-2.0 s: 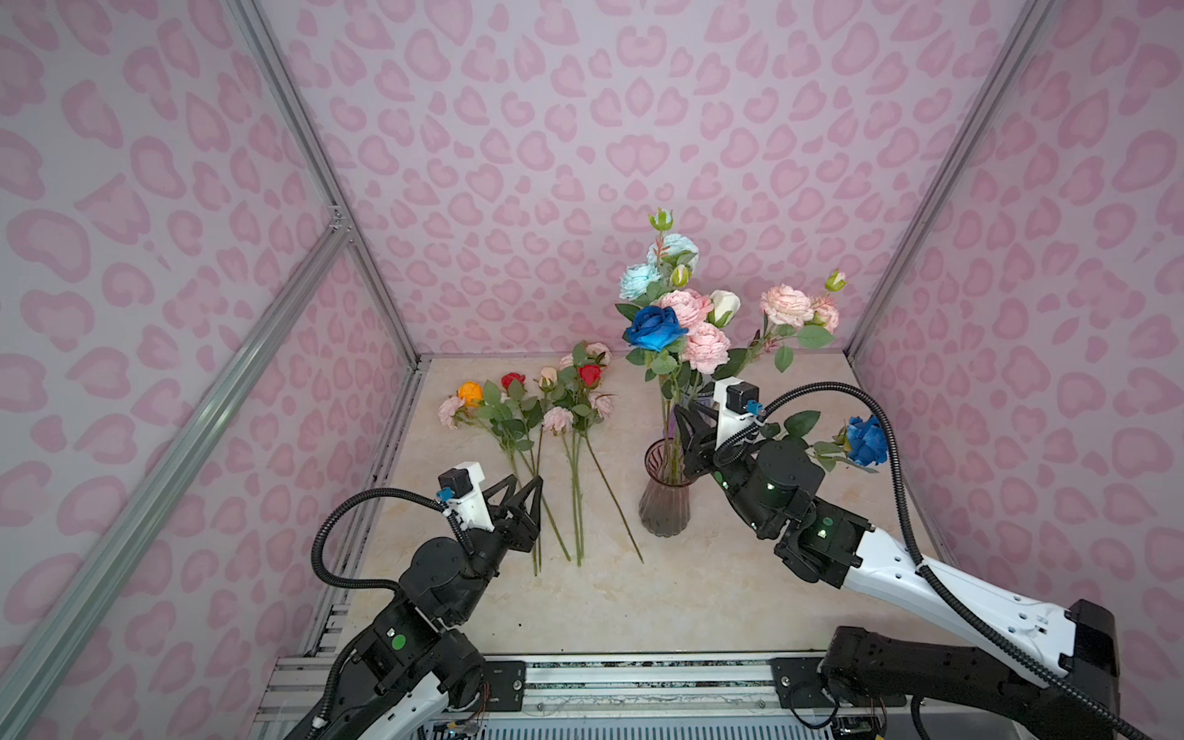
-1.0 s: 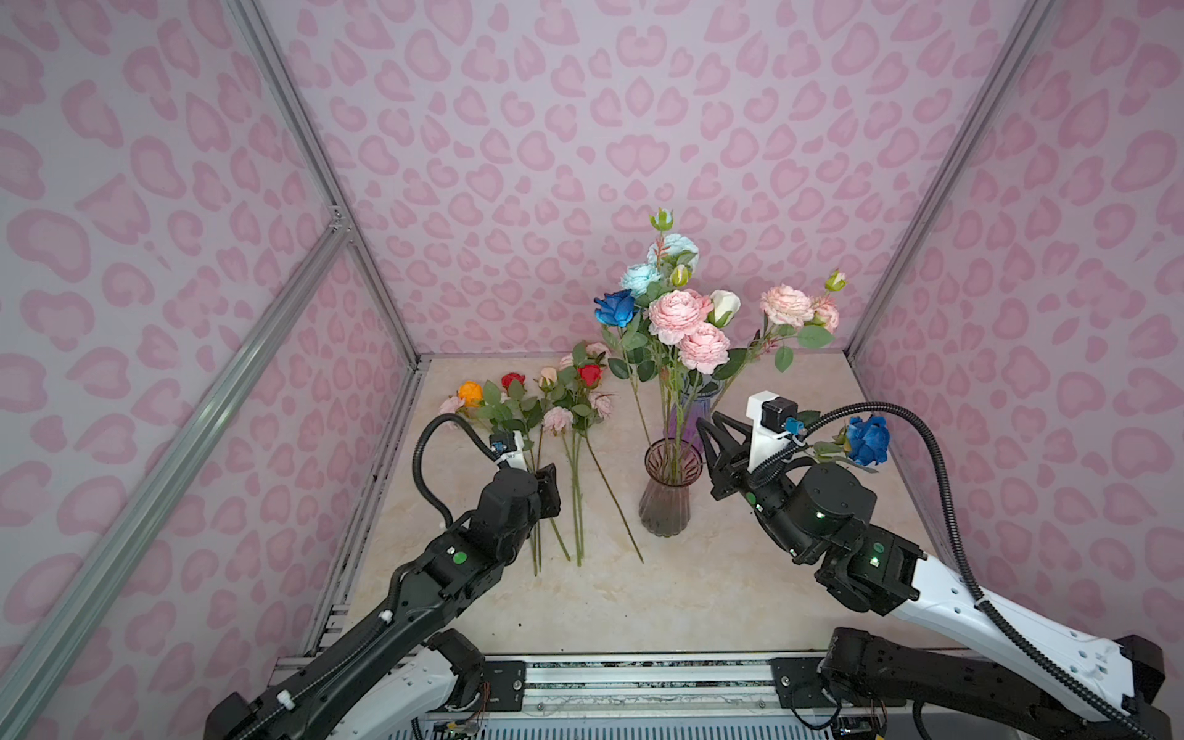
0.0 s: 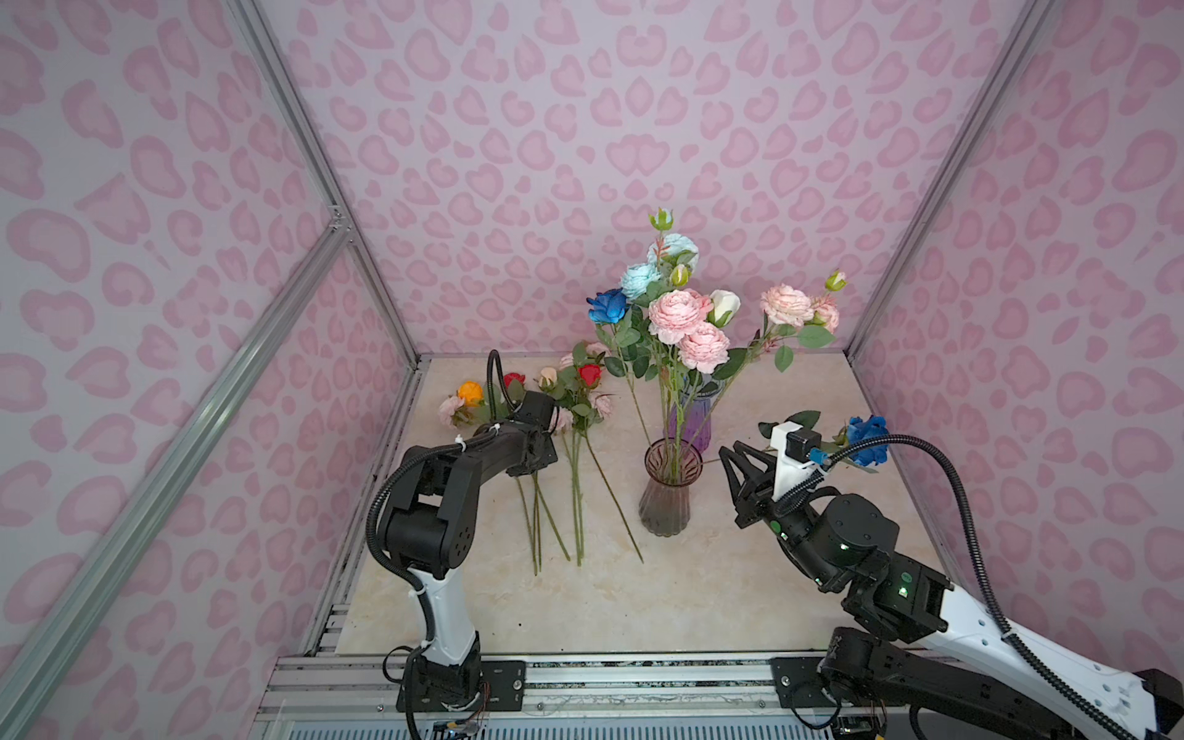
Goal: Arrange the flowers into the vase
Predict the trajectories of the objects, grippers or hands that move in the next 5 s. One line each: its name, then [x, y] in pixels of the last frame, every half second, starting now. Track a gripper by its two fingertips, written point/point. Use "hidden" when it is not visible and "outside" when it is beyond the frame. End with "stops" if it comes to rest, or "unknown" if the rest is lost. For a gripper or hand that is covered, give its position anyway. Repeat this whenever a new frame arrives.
large red rose: [524, 440] [522, 432] [531, 404] [556, 379] [594, 379] [631, 363] [684, 325] [751, 281] [709, 329] [701, 379] [697, 394]
robot's left gripper: [529, 461]/[535, 459] [532, 457]/[533, 456] [537, 422]/[539, 421] [561, 442]/[563, 443] [600, 460]/[602, 461] [599, 449]/[611, 461] [517, 468]/[542, 476] [511, 477]/[535, 481] [518, 479]/[543, 482] stops
robot's right gripper: [721, 449]/[733, 445] [722, 449]/[733, 445] [718, 445]/[731, 440] [671, 441]/[690, 427] [600, 450]/[614, 432] [596, 436]/[596, 435] [681, 381]/[682, 380] [716, 347]/[717, 347] [696, 384]/[697, 384] [685, 402]/[701, 397] [698, 415]/[715, 410]

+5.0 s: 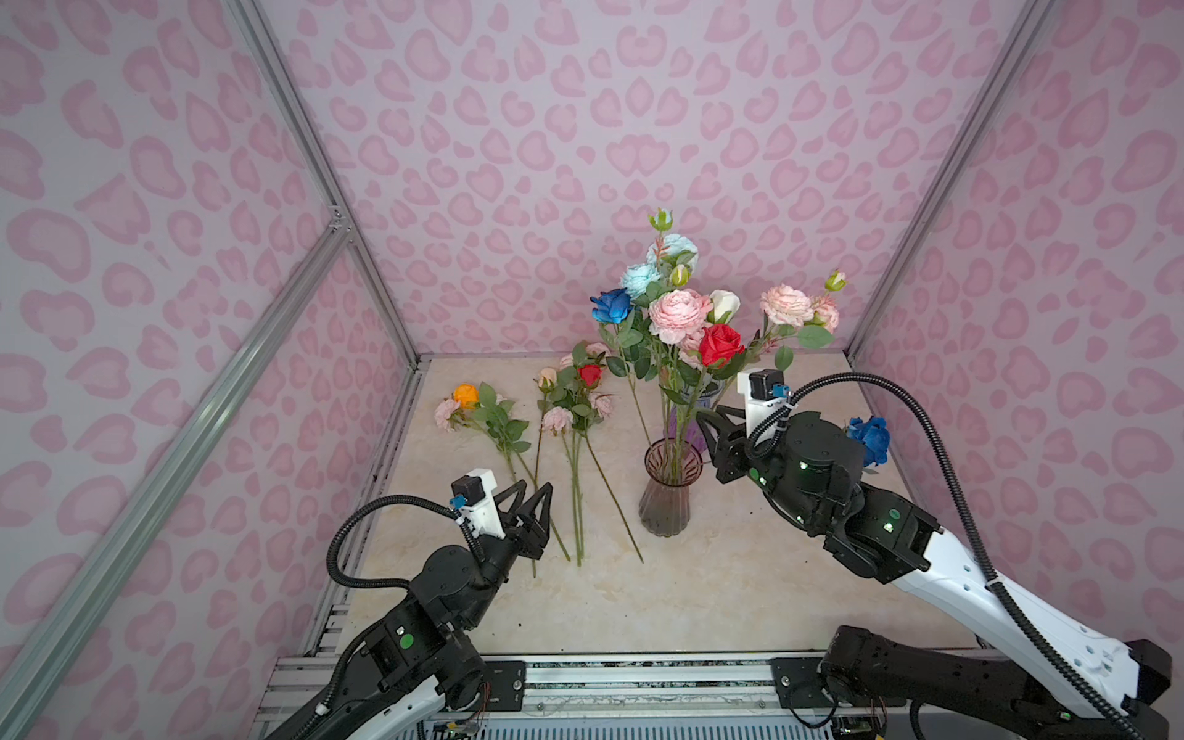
blue rose: [627, 364] [627, 364] [627, 364] [627, 364] [627, 364] [628, 365] [629, 366] [618, 377] [664, 385] [692, 346] [720, 308]
large red rose: [697, 394] [697, 394] [697, 394] [697, 394] [697, 394] [697, 394] [696, 394] [694, 392] [733, 401] [758, 363] [782, 325]
smoky brown glass vase: [668, 490] [668, 490] [668, 490] [668, 490] [668, 490] [668, 491] [668, 492] [670, 494] [710, 496] [727, 462] [743, 427]
mixed pink, white and blue bouquet: [718, 342] [718, 342] [718, 342] [718, 342] [718, 342] [717, 341] [716, 339] [701, 339] [747, 348] [772, 317] [796, 287]
robot's right gripper: [698, 415]/[715, 410] [731, 408]/[753, 403] [786, 438]/[801, 439] [703, 495]/[719, 498] [693, 470]/[706, 475] [689, 466]/[697, 468] [689, 469]/[696, 471] [692, 470]/[696, 471] [737, 476]/[741, 477] [783, 449]/[786, 451] [782, 400]/[785, 402]

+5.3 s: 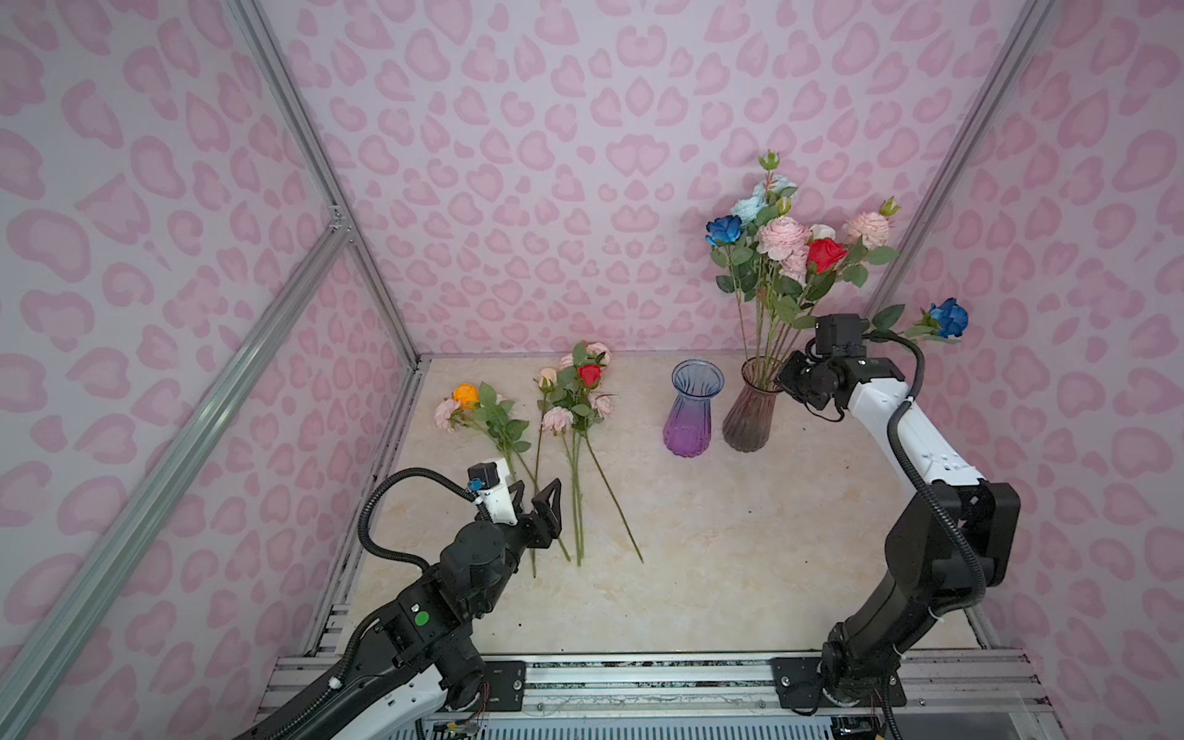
purple and blue glass vase: [692, 409] [692, 409] [692, 409] [692, 409] [691, 408] [691, 408] [690, 407] [687, 405] [685, 417] [665, 442] [662, 461]
robot's right gripper: [783, 381]/[786, 383] [781, 377]/[789, 382] [786, 382]/[800, 391] [759, 409]/[778, 417] [709, 368]/[730, 376] [704, 373]/[723, 380] [707, 375]/[719, 379] [707, 380]/[711, 381] [704, 388]/[707, 389] [686, 419]/[689, 420] [684, 438]/[687, 438]

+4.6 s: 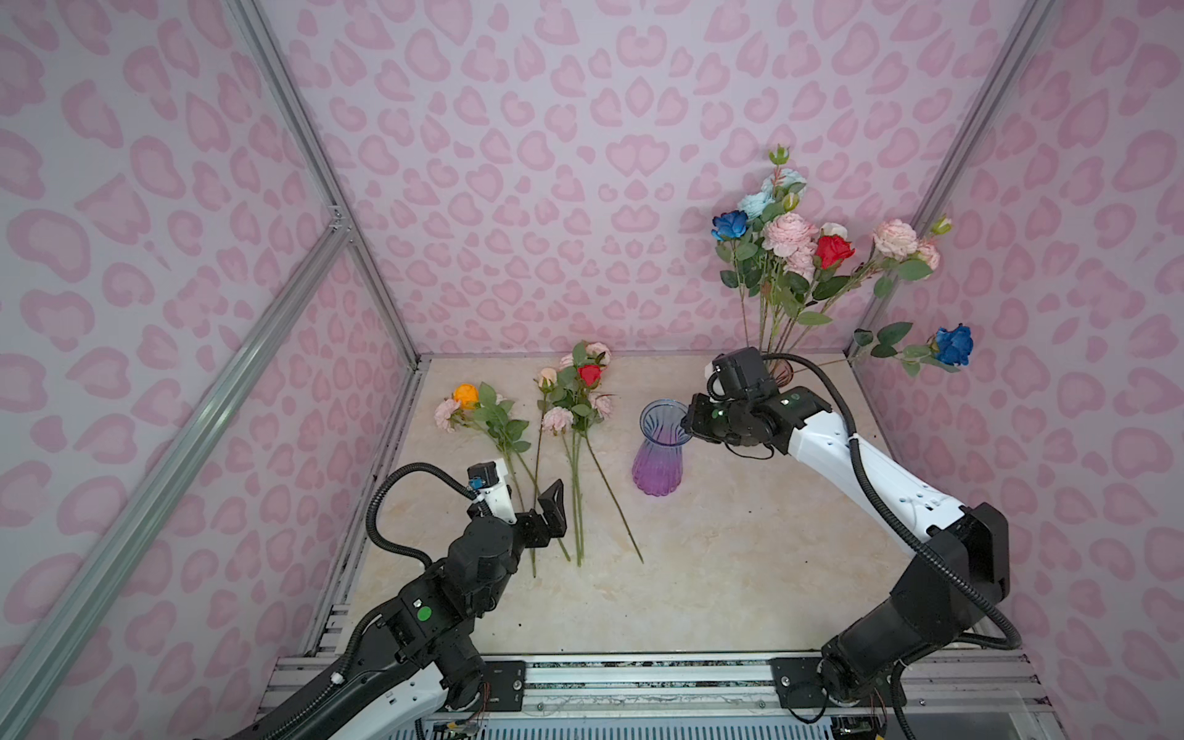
orange rose: [503, 440] [503, 440] [503, 440] [503, 440] [503, 440] [503, 440] [511, 419] [524, 385] [572, 364] [590, 370] [612, 350]
robot's left gripper: [512, 487]/[561, 483] [515, 490]/[563, 485] [517, 489]/[565, 484] [504, 474]/[543, 460] [500, 479]/[524, 465] [519, 455]/[530, 450] [519, 446]/[521, 446] [531, 417]/[534, 417] [584, 417]/[586, 418] [609, 431]/[611, 432] [574, 428]/[596, 437]
robot's right gripper: [682, 424]/[685, 425] [683, 438]/[686, 438] [679, 434]/[694, 438] [698, 408]/[712, 409] [706, 437]/[714, 436] [705, 437]/[711, 436] [708, 436]/[711, 436] [707, 434]/[711, 434] [627, 475]/[640, 459] [601, 470]/[607, 465] [612, 461]/[613, 460]

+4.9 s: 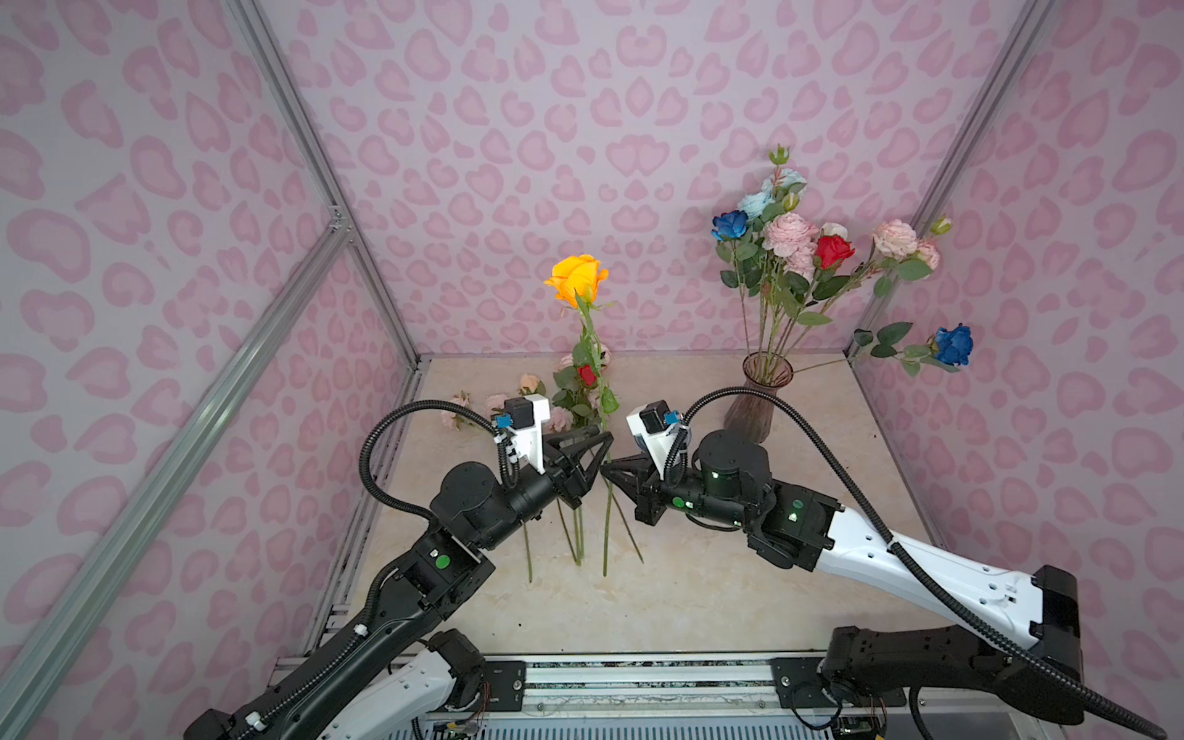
orange rose: [592, 368] [667, 301] [733, 242] [686, 309] [675, 342] [666, 346] stops
pale pink peony sprig: [500, 444] [500, 444] [500, 444] [500, 444] [500, 444] [500, 444] [498, 446] [494, 452] [513, 406] [559, 358] [611, 349]
robot's left gripper: [598, 428]/[610, 436] [506, 473]/[536, 469] [508, 483]/[536, 476] [514, 487]/[543, 480] [516, 490]/[546, 482] [515, 492]/[545, 481] [499, 489]/[526, 473] [522, 502]/[526, 500] [537, 467]/[539, 466] [582, 458]/[584, 459] [607, 464]/[609, 465]
robot's right gripper: [603, 468]/[603, 467] [666, 389]/[667, 388] [689, 346]/[690, 345] [670, 394]/[672, 393] [663, 419]/[674, 416] [670, 426]/[680, 423] [672, 438]/[683, 434] [682, 452]/[693, 448] [681, 441]/[693, 437] [631, 440]/[648, 428] [601, 433]/[611, 426]

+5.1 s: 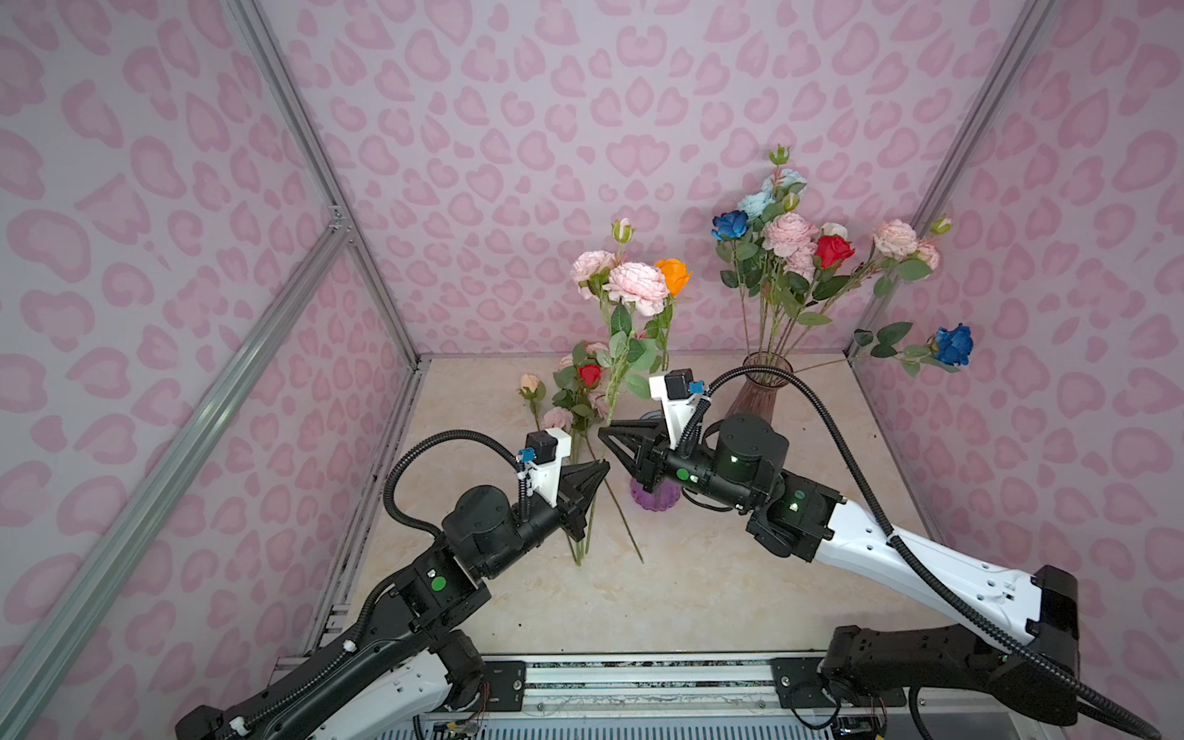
pale pink peony sprig: [618, 348] [609, 339] [707, 244] [715, 265] [694, 329] [678, 353] stops
cream rose: [544, 444] [544, 444] [544, 444] [544, 444] [544, 444] [544, 444] [544, 444] [544, 444] [544, 444] [544, 443] [559, 406]
robot's left gripper: [606, 464]/[608, 465] [591, 461]/[605, 470] [536, 482]/[567, 485] [522, 489]/[553, 488] [527, 492]/[559, 490] [531, 490]/[562, 489] [534, 492]/[567, 490] [527, 481]/[555, 472] [542, 468]/[556, 463] [535, 462]/[536, 461] [547, 448]/[549, 448]
robot's right gripper: [600, 431]/[607, 426] [597, 422]/[598, 422] [664, 349]/[665, 348] [690, 343]/[691, 342] [676, 395]/[678, 395] [667, 413]/[673, 412] [671, 415]/[679, 414] [692, 432]/[704, 429] [722, 445]/[734, 444] [727, 448]/[739, 446] [687, 445]/[700, 440]

